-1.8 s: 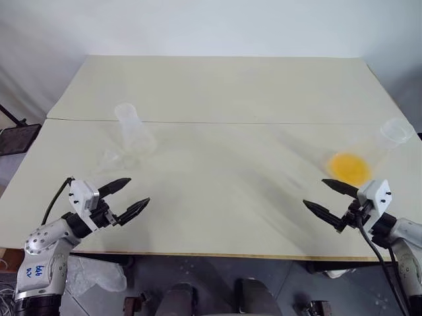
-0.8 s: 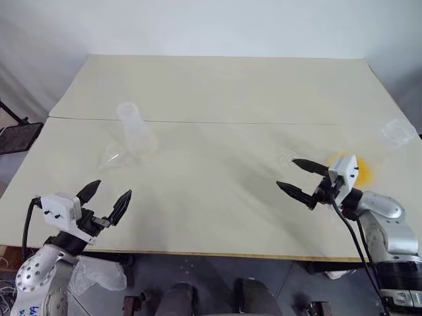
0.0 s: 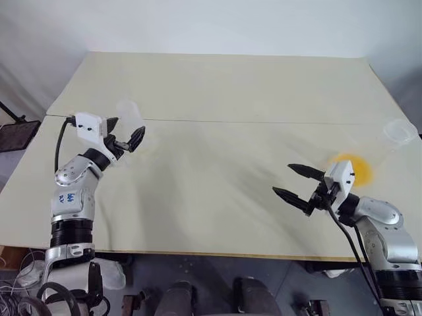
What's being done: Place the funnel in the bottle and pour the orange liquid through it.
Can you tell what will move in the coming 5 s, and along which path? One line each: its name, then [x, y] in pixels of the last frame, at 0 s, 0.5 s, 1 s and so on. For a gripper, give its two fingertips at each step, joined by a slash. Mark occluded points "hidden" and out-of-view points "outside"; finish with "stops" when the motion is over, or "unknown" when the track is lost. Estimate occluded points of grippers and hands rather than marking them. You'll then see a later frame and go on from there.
frosted plastic conical flask: [136, 131] [141, 128] [143, 128] [190, 146] [236, 163] [276, 178] stops
clear funnel: [112, 157] [116, 155] [117, 155] [118, 156] [118, 156] [119, 157] [105, 179] [84, 178] [69, 176] [62, 176] [60, 178]
left gripper: [119, 117]/[145, 126] [125, 115]/[150, 122] [127, 113]/[150, 117] [182, 128]/[200, 139] [238, 144]/[250, 160] [286, 157]/[292, 178] [288, 157]/[295, 188] [241, 148]/[250, 176] [163, 140]/[180, 161] [78, 157]/[107, 169] [43, 171]/[73, 176]
right gripper: [272, 187]/[288, 165] [273, 187]/[289, 165] [273, 185]/[290, 164] [285, 191]/[302, 169] [296, 196]/[315, 174] [305, 200]/[324, 177] [305, 199]/[326, 176] [306, 196]/[326, 173] [303, 196]/[320, 171] [297, 203]/[309, 176] [291, 206]/[302, 179]

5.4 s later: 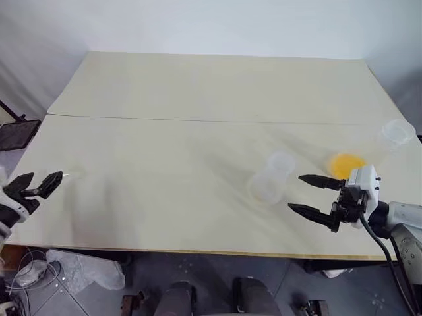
clear funnel: [59, 178] [79, 160] [105, 137] [131, 115] [213, 112] [265, 121] [281, 138] [285, 146] [291, 155] [293, 158] [293, 159]
left gripper: [34, 172]/[63, 171] [70, 154]/[90, 154] [104, 132]/[116, 134] [138, 111]/[142, 115] [217, 113]/[219, 118] [265, 126]/[265, 131] [284, 144]/[282, 149] [288, 150]/[285, 156] [300, 136]/[284, 166] [271, 124]/[266, 157] [233, 123]/[242, 154]
right gripper: [288, 204]/[298, 177] [288, 203]/[300, 177] [290, 202]/[302, 176] [291, 201]/[304, 176] [288, 205]/[304, 180] [286, 207]/[306, 184] [285, 210]/[306, 187] [285, 213]/[307, 191] [285, 214]/[307, 192] [295, 206]/[318, 185] [315, 200]/[340, 181]

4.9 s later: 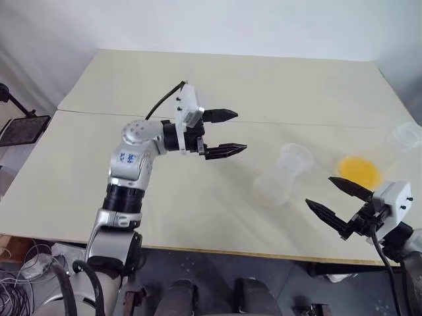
clear plastic carafe: [378, 155] [378, 155] [372, 151] [371, 150] [369, 145] [371, 151] [372, 151] [374, 151] [375, 151] [378, 135] [330, 135]
orange liquid: [357, 171] [357, 171] [351, 168] [351, 167] [350, 164] [351, 168] [351, 168] [353, 168] [355, 167] [358, 154] [325, 149]
left gripper: [238, 115]/[247, 146] [214, 155]/[222, 186] [223, 163]/[228, 196] [219, 164]/[225, 196] [217, 162]/[223, 195] [216, 161]/[223, 194] [216, 160]/[223, 192] [215, 160]/[222, 192] [214, 159]/[222, 192] [217, 157]/[224, 189] [231, 157]/[234, 189]
right gripper: [305, 199]/[328, 178] [353, 207]/[386, 193] [388, 175]/[421, 169] [366, 152]/[403, 148] [357, 139]/[393, 136] [363, 148]/[400, 146] [372, 145]/[409, 146] [370, 139]/[404, 141] [369, 130]/[399, 134] [368, 113]/[400, 117] [307, 126]/[340, 108]

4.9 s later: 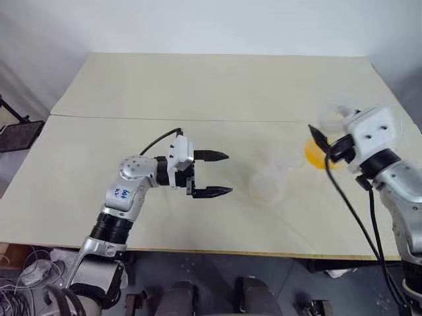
clear plastic carafe: [331, 135] [328, 133] [334, 127] [339, 121] [343, 115] [344, 110] [341, 111] [341, 110] [341, 107] stops
orange liquid: [324, 152] [330, 138] [333, 133] [337, 133] [341, 129] [340, 123] [336, 121] [335, 119] [333, 118] [328, 121] [297, 153]
right gripper: [308, 124]/[343, 109] [303, 132]/[328, 107] [301, 143]/[316, 106] [307, 147]/[313, 108] [313, 144]/[313, 107] [314, 142]/[312, 104] [313, 144]/[309, 107] [313, 144]/[308, 108] [312, 142]/[306, 107] stops

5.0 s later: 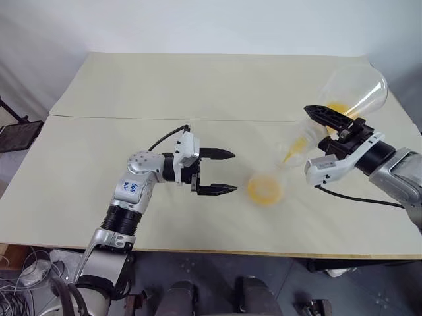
clear plastic carafe: [339, 105] [341, 100] [342, 97] [342, 95] [340, 93] [342, 93] [344, 104] [361, 113] [377, 131] [378, 144] [377, 145]
orange liquid: [297, 153] [266, 189] stops
left gripper: [236, 155]/[238, 188] [236, 155]/[238, 188] [236, 155]/[238, 188] [236, 155]/[238, 187] [235, 155]/[238, 187] [235, 155]/[237, 186] [229, 150]/[233, 182] [222, 144]/[226, 176] [220, 142]/[225, 173] stops
right gripper: [312, 142]/[303, 107] [311, 138]/[303, 105] [311, 136]/[302, 103] [311, 135]/[301, 103] [310, 134]/[299, 103] [311, 134]/[301, 103] [309, 127]/[314, 97] [336, 105]/[364, 93] [370, 113]/[400, 114] [369, 119]/[401, 122] [377, 107]/[416, 110]

